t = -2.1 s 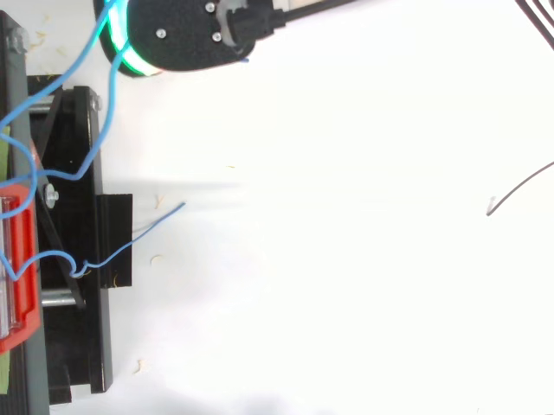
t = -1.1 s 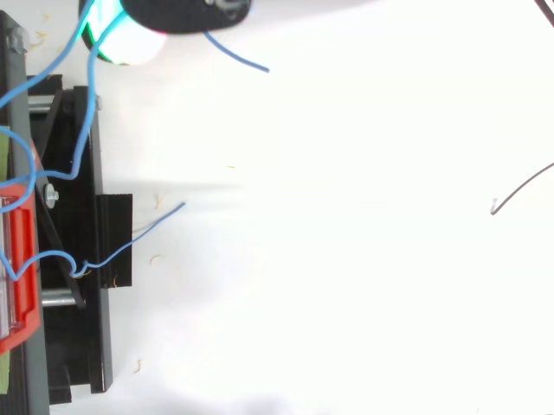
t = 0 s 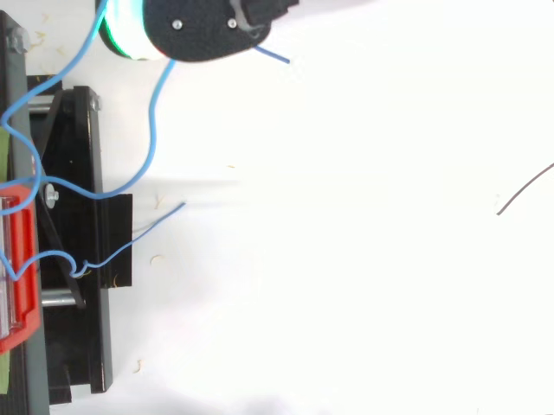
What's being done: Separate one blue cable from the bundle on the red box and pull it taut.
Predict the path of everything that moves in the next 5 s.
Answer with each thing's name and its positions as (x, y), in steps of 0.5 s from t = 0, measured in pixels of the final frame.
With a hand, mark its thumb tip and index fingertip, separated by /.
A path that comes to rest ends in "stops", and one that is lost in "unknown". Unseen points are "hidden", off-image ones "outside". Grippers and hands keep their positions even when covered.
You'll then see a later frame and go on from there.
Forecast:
blue cable: (63, 74) (71, 71) (106, 82) (106, 71) (105, 67) (104, 67) (99, 68) (94, 69) (88, 70) (100, 68) (112, 66)
blue cable: (153, 138) (157, 138) (183, 140) (176, 126) (171, 116) (166, 107) (164, 107) (163, 110) (161, 112) (164, 104) (167, 95)
robot hand with glowing fingertips: (154, 28)/(121, 38) (161, 28)/(130, 38) (203, 36)/(180, 48) (212, 10)/(184, 41) (212, 0)/(184, 36) (204, 0)/(181, 32) (193, 0)/(173, 29) (181, 0)/(164, 27) (169, 0)/(156, 24) (186, 0)/(174, 18) (203, 0)/(193, 12)

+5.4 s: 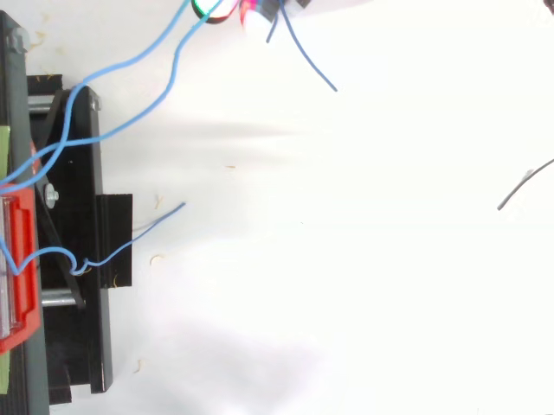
blue cable: (121, 65) (99, 73) (85, 78) (90, 77) (77, 74) (75, 75) (74, 76) (82, 54) (102, 41) (123, 75) (90, 79)
blue cable: (169, 88) (169, 118) (167, 138) (166, 136) (162, 125) (161, 123) (160, 123) (165, 106) (179, 97) (188, 135) (168, 149)
robot hand with glowing fingertips: (216, 0)/(208, 7) (189, 0)/(174, 13) (173, 0)/(151, 17) (183, 0)/(157, 22) (168, 0)/(145, 8) (164, 0)/(142, 5) (161, 0)/(139, 7) (182, 0)/(161, 0) (225, 0)/(208, 0) (218, 0)/(215, 28) (160, 9)/(160, 38)

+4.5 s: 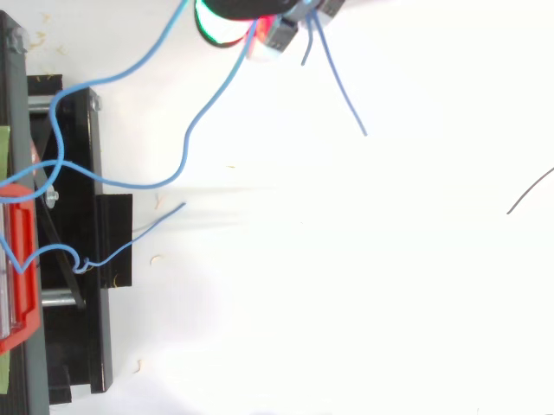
blue cable: (123, 75) (90, 79) (82, 78) (70, 76) (51, 65) (40, 55) (31, 47) (40, 50) (48, 47) (42, 39) (39, 45)
blue cable: (188, 135) (168, 149) (165, 151) (160, 151) (164, 131) (163, 119) (161, 111) (164, 118) (167, 124) (166, 127) (164, 131)
robot hand with glowing fingertips: (218, 0)/(215, 28) (160, 9)/(160, 38) (154, 2)/(149, 40) (141, 11)/(136, 34) (131, 19)/(118, 25) (124, 12)/(109, 18) (117, 0)/(102, 12) (115, 3)/(115, 30) (115, 11)/(125, 46) (140, 58)/(113, 38) (131, 41)/(108, 35)

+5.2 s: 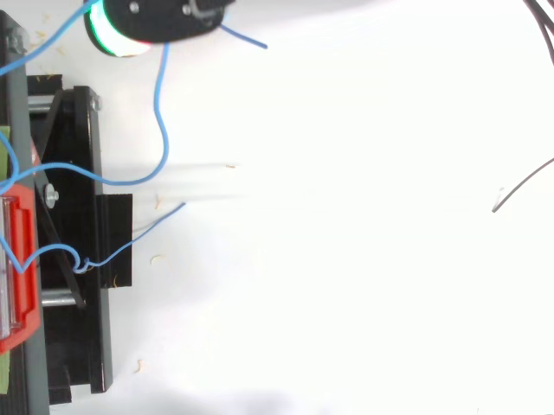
blue cable: (42, 48) (53, 49) (59, 52) (60, 58) (59, 54) (79, 72) (111, 105) (120, 125) (135, 161) (162, 200) (166, 202)
blue cable: (164, 133) (167, 136) (172, 132) (172, 136) (171, 135) (173, 154) (176, 184) (178, 189) (180, 189) (177, 173) (181, 171)
robot hand with glowing fingertips: (116, 14)/(109, 36) (125, 42)/(117, 44) (123, 43)/(133, 46) (124, 75)/(124, 38) (123, 78)/(122, 37) (148, 96)/(145, 62) (187, 129)/(180, 103) (192, 139)/(182, 117) (190, 144)/(173, 123) (212, 153)/(194, 135) (219, 154)/(201, 136)

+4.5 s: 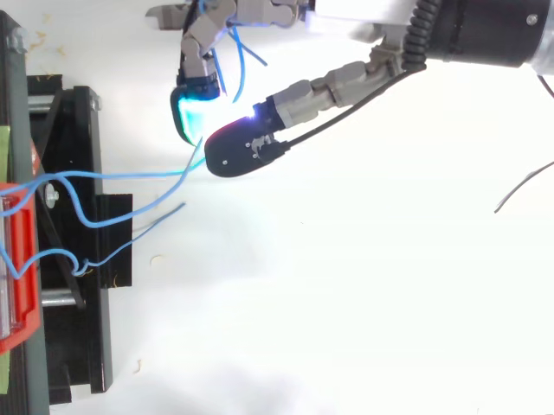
blue cable: (162, 200) (166, 202) (171, 204) (171, 206) (166, 207) (187, 173) (182, 170) (154, 156) stops
blue cable: (177, 173) (181, 171) (184, 170) (184, 175) (180, 192) (204, 180) (209, 179) (172, 172) (173, 178) stops
robot hand with glowing fingertips: (212, 153)/(194, 135) (219, 154)/(201, 136) (227, 155)/(207, 138) (227, 157)/(206, 138) (216, 159)/(192, 138) (283, 171)/(265, 153) (293, 147)/(273, 131) (256, 133)/(226, 113) stops

